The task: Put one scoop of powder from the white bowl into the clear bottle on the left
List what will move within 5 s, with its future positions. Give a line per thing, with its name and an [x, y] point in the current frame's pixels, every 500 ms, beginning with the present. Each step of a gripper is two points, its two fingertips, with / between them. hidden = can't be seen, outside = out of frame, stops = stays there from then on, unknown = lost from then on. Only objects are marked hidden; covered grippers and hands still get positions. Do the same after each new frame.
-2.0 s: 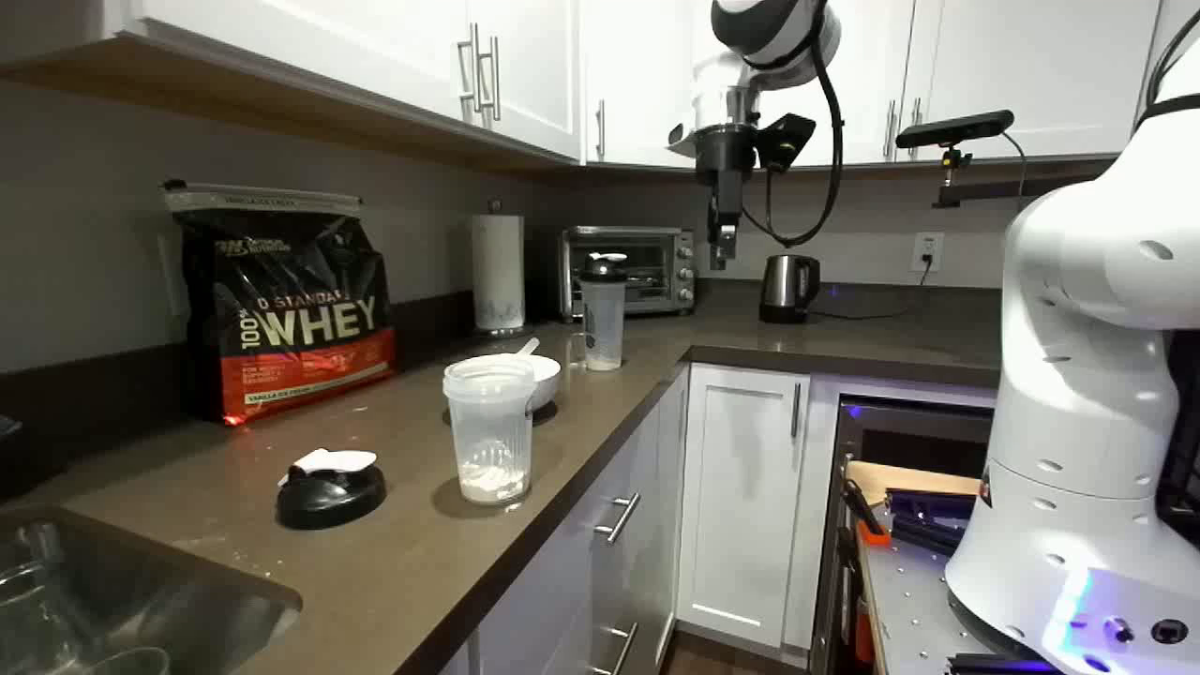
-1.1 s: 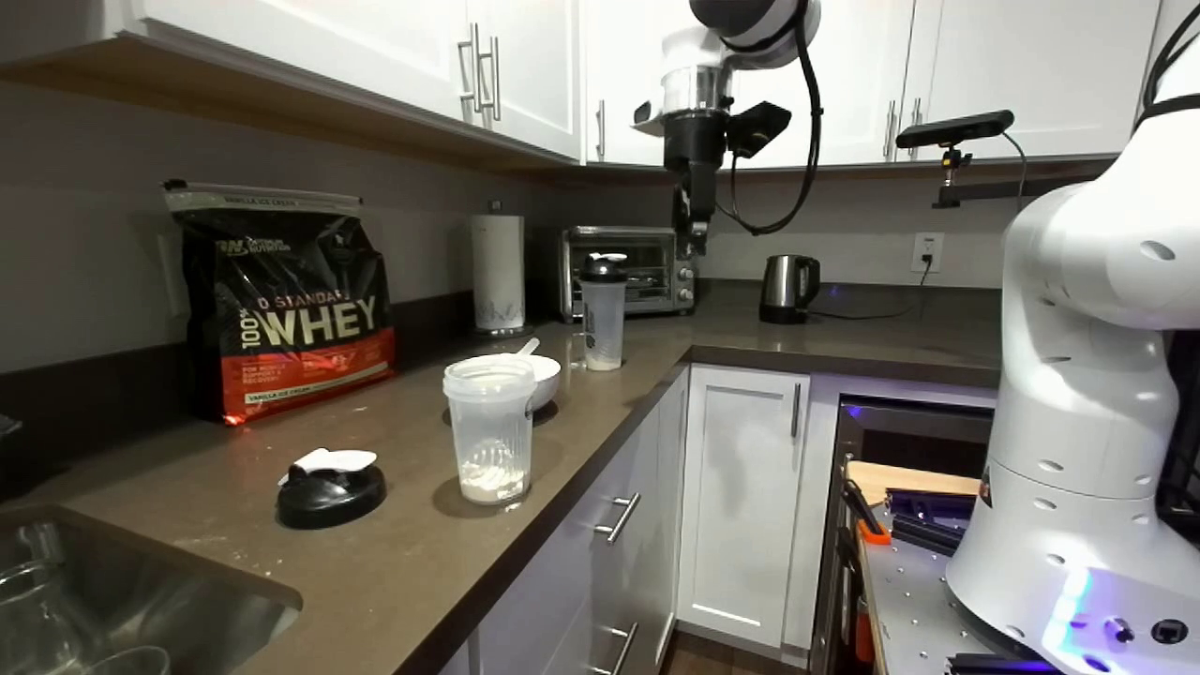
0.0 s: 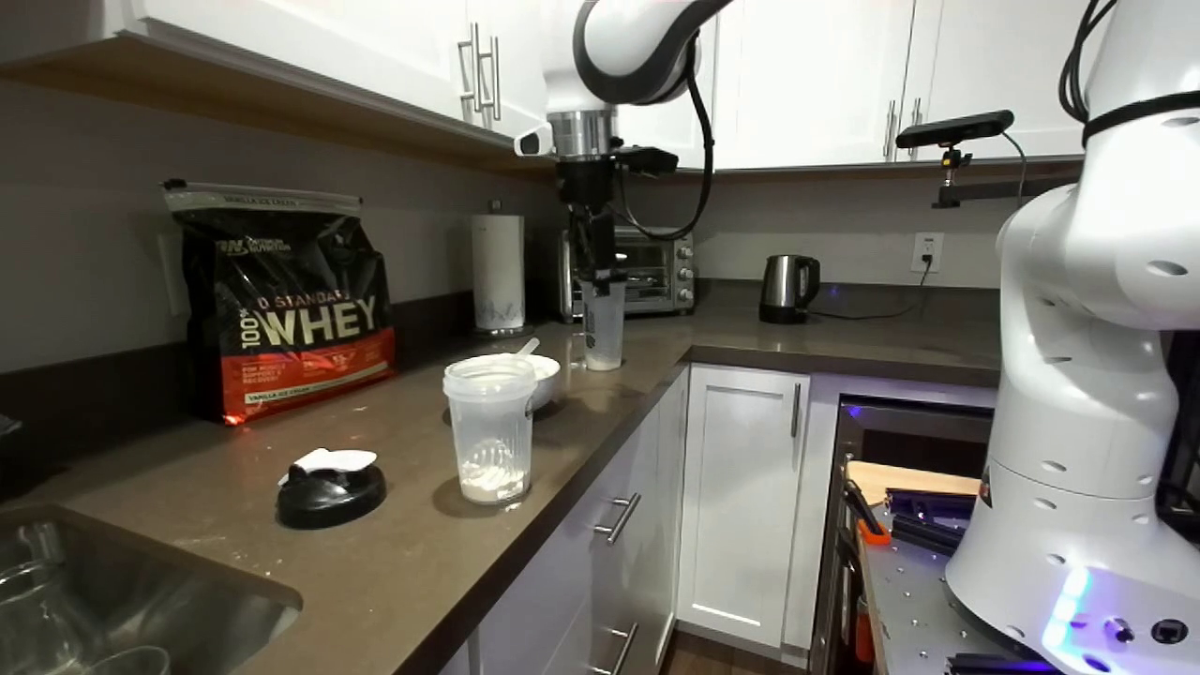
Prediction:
gripper: [585, 280]/[600, 297] [561, 297]/[573, 315] [543, 316]/[550, 336] [532, 337]/[537, 354] [528, 347]/[531, 362] [529, 343]/[533, 362] [530, 346]/[534, 366] [535, 356]/[541, 376] [534, 356]/[540, 375] [525, 352]/[530, 369] [526, 357]/[529, 367]

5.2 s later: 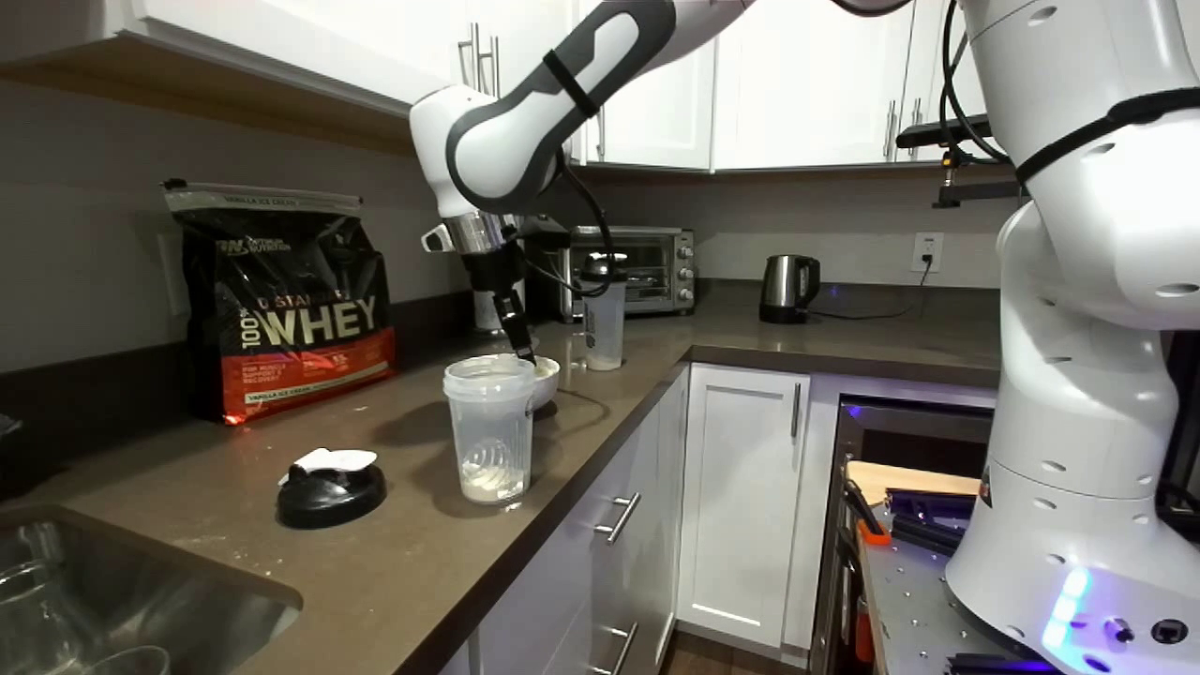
translucent plastic scoop: [510, 367] [510, 366] [508, 366] [507, 356] [504, 349] [500, 345] [493, 342] [486, 346] [484, 351] [491, 361] [502, 367]
gripper: [526, 355]/[529, 367] [525, 352]/[527, 360] [526, 357]/[527, 358] [525, 350]/[526, 352] [524, 342]/[524, 343] [517, 341]/[517, 342] [512, 335]/[512, 336] [497, 344]/[498, 346] [501, 345]/[502, 347] [512, 354]/[513, 356] [525, 367]/[526, 369]

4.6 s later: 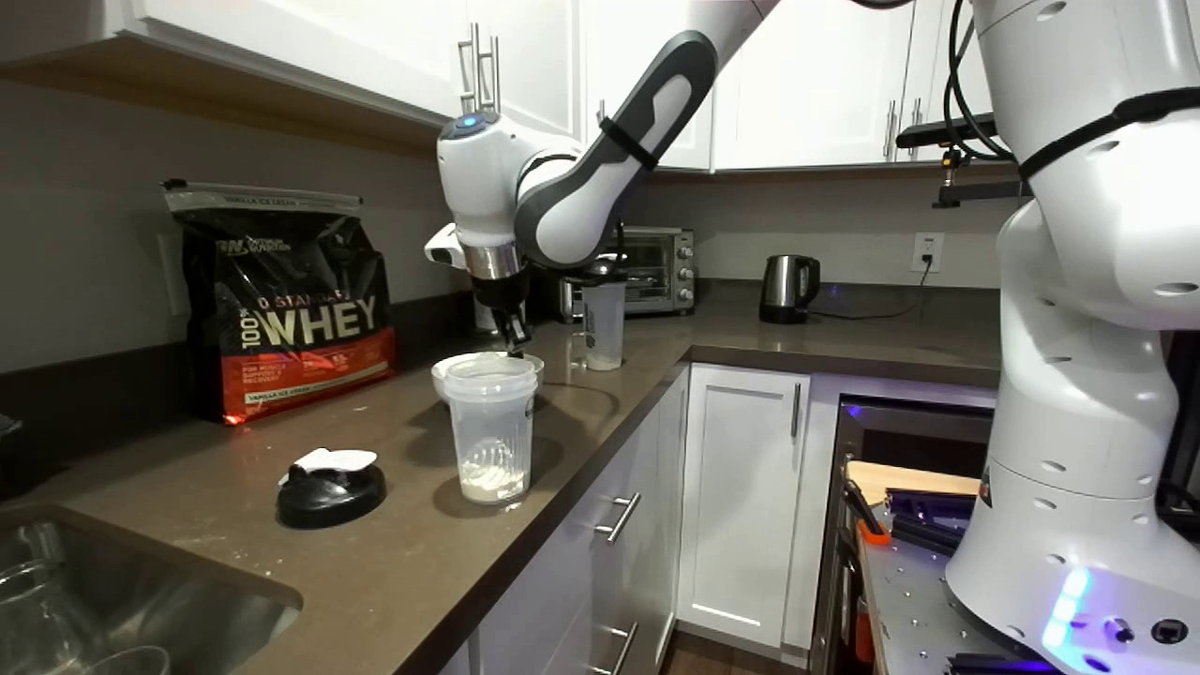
translucent plastic scoop: [493, 364] [504, 367] [504, 369] [504, 371] [503, 369] [503, 369] [504, 367] [502, 359] [496, 342] [496, 333] [501, 324]
gripper: [515, 356]/[516, 358] [527, 367]/[528, 369] [530, 367]/[530, 368] [526, 363]/[526, 364] [523, 362]/[523, 363] [521, 367]/[521, 368] [525, 359]/[525, 360] [524, 352]/[524, 353] [517, 337]/[517, 338] [516, 329]/[516, 329] [525, 322]/[524, 322]

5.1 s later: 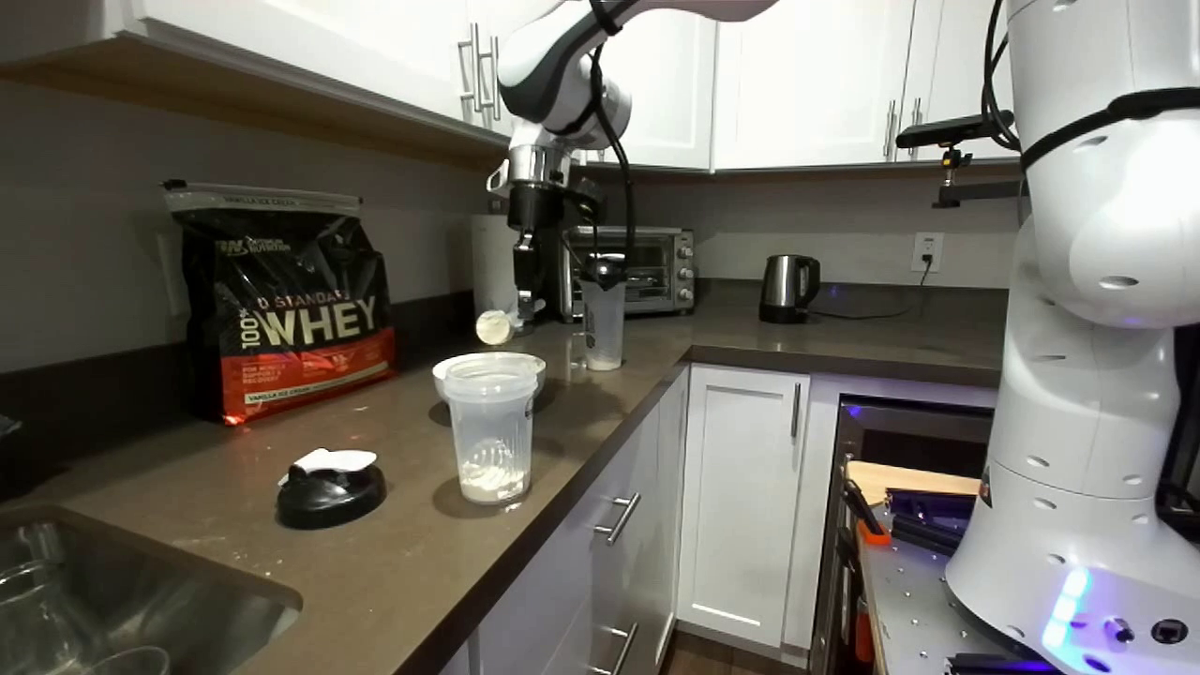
translucent plastic scoop: [503, 323] [510, 303] [511, 283] [505, 270] [506, 270] [497, 290] [491, 299] [492, 316] [489, 329] stops
gripper: [526, 320]/[526, 320] [538, 301]/[538, 301] [541, 282]/[540, 281] [532, 268]/[532, 268] [537, 269]/[537, 268] [530, 289]/[530, 288] [520, 295]/[520, 295] [525, 310]/[526, 310] [519, 324]/[519, 325] stops

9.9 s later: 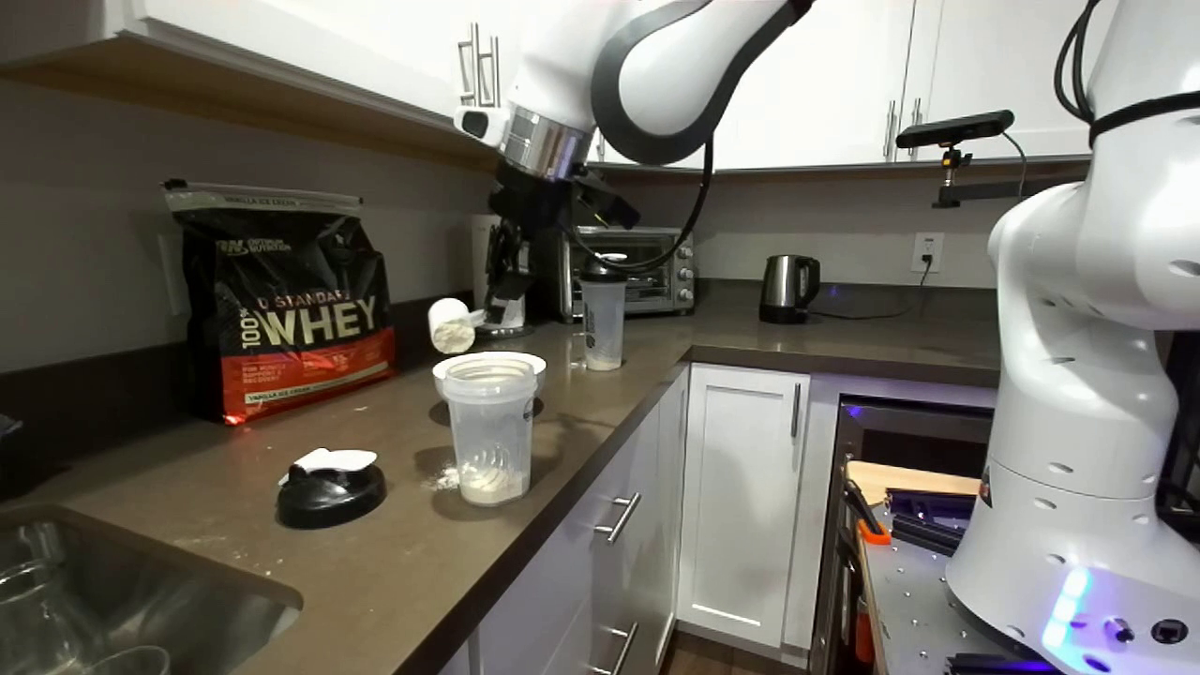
translucent plastic scoop: [461, 323] [466, 317] [471, 312] [475, 307] [477, 305] [482, 307] [487, 312] [489, 312] [493, 309] [502, 315] [487, 313]
gripper: [490, 319]/[491, 321] [497, 318]/[497, 319] [498, 308]/[499, 310] [504, 299]/[505, 301] [507, 295]/[508, 296] [511, 301]/[512, 302] [518, 307]/[519, 308] [517, 304]/[517, 306] [524, 302]/[525, 304] [530, 307]/[531, 309] [519, 307]/[520, 308]

